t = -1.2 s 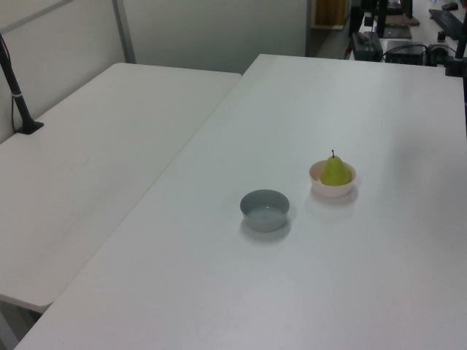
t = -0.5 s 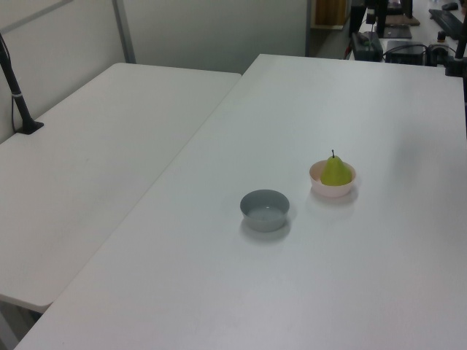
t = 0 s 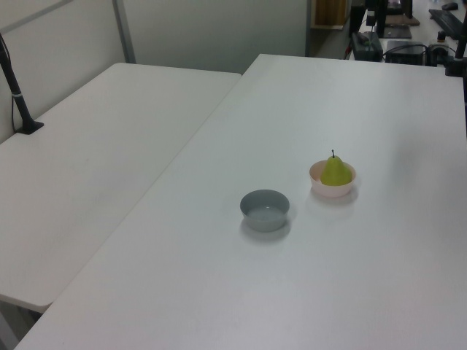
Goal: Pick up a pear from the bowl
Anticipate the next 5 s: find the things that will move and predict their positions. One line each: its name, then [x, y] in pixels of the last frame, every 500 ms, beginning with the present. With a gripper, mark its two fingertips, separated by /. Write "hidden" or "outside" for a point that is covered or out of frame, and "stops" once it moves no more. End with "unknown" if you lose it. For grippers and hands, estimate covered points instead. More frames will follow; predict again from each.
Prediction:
green pear: [336, 173] [336, 173] [336, 173] [336, 173] [336, 173] [336, 173] [336, 173] [337, 173] [339, 167] [340, 152] [350, 115]
gripper: [380, 18]/[371, 25] [360, 36]/[356, 45] [341, 62]/[345, 74] [329, 105]/[334, 119] [321, 140]/[325, 158] [328, 146]/[335, 163] [331, 160]/[339, 178] [332, 167]/[340, 183] [333, 169]/[340, 182] [335, 148]/[343, 160] [346, 114]/[353, 125]

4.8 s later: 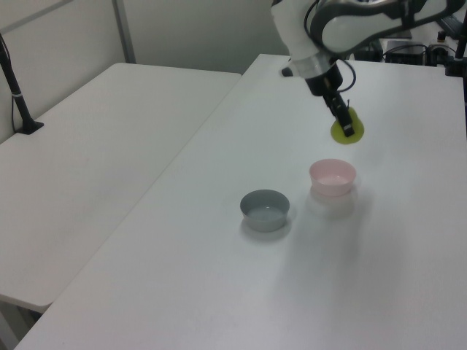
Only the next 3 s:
green pear: [347, 127] [354, 97] [352, 100] [345, 124] [343, 128] stops
gripper: [342, 123]/[350, 135] [353, 92]/[356, 101] [350, 97]/[351, 107] [344, 121]/[345, 132] [341, 120]/[343, 133] [336, 111]/[336, 127] [349, 47]/[343, 63]

